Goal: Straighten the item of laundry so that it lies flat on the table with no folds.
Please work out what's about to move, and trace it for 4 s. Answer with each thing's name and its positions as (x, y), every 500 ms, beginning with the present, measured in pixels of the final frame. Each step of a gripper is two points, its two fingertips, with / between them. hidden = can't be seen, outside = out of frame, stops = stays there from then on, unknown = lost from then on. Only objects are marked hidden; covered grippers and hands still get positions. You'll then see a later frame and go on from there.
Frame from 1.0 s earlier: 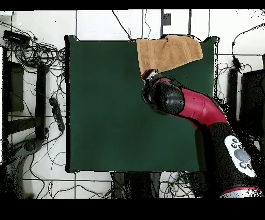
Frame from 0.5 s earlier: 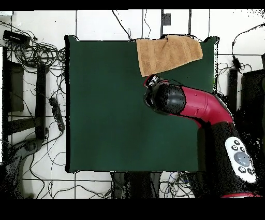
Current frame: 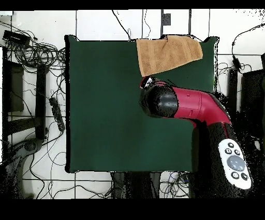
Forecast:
gripper: (156, 82)/(156, 82) (155, 83)/(155, 83) (144, 81)/(144, 81) (132, 81)/(132, 81) (120, 82)/(120, 82) (106, 80)/(106, 80) (96, 71)/(96, 71) (93, 58)/(93, 58) (99, 52)/(99, 52)

